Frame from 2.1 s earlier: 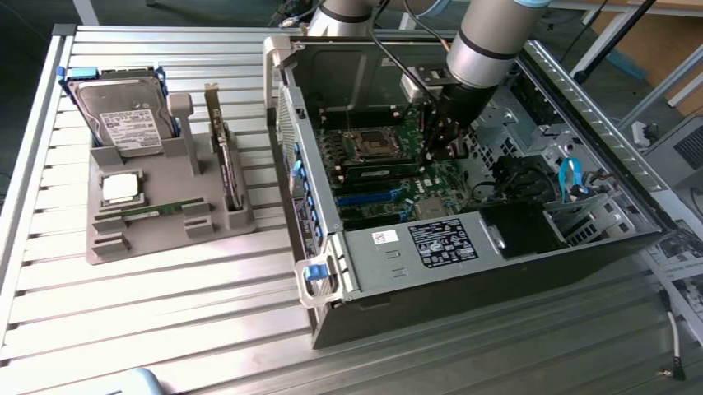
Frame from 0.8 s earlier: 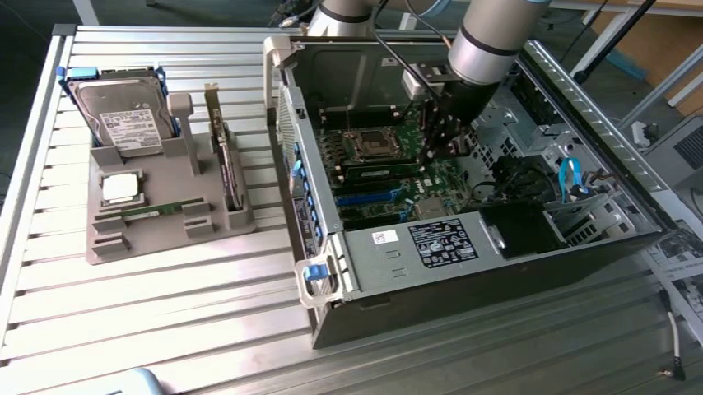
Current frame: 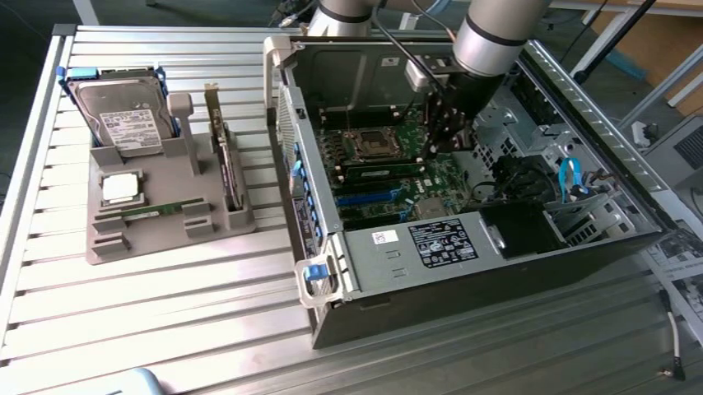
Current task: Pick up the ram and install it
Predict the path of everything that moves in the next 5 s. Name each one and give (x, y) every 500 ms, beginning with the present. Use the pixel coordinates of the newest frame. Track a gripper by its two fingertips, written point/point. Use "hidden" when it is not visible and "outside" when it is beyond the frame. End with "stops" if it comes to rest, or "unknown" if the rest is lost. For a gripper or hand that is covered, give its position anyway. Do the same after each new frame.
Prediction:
gripper: (429, 157)/(429, 157) (430, 155)/(430, 155) (431, 153)/(431, 154) (431, 153)/(431, 154) (430, 154)/(430, 154) (427, 154)/(427, 154) (423, 154)/(423, 154) (418, 155)/(418, 155) (413, 155)/(413, 155) (406, 156)/(406, 156) (402, 156)/(402, 156)

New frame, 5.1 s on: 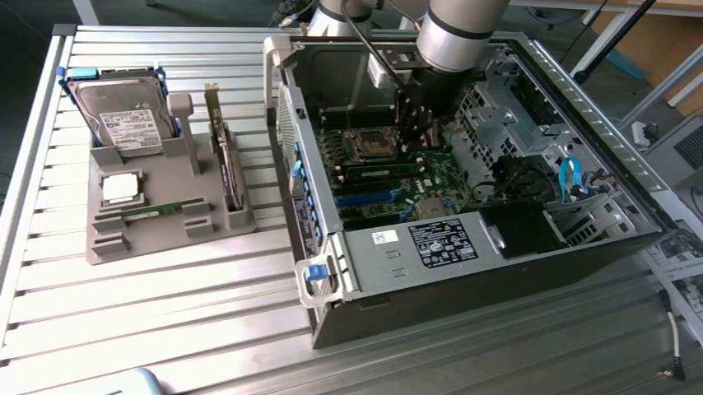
gripper: (401, 156)/(401, 156) (395, 157)/(395, 157) (389, 157)/(389, 158) (385, 158)/(385, 158) (380, 158)/(380, 158) (378, 159)/(378, 159) stops

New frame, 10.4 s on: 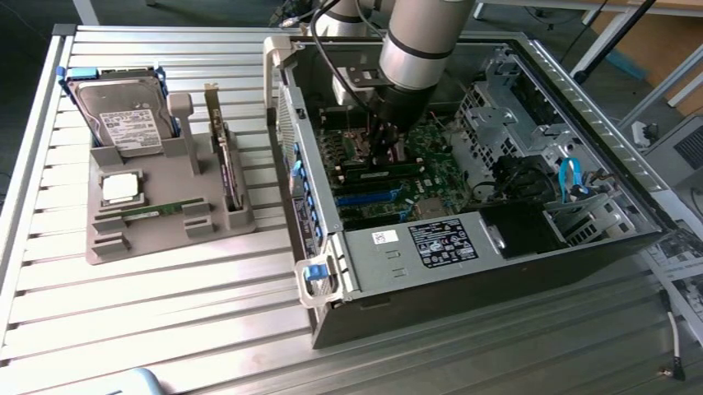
gripper: (373, 169)/(373, 169) (373, 169)/(373, 169) (373, 169)/(373, 169) (373, 170)/(373, 170) (373, 170)/(373, 170) (373, 170)/(373, 170) (374, 169)/(374, 169) (375, 166)/(375, 166) (376, 163)/(376, 163) (378, 157)/(378, 157) (380, 152)/(380, 152)

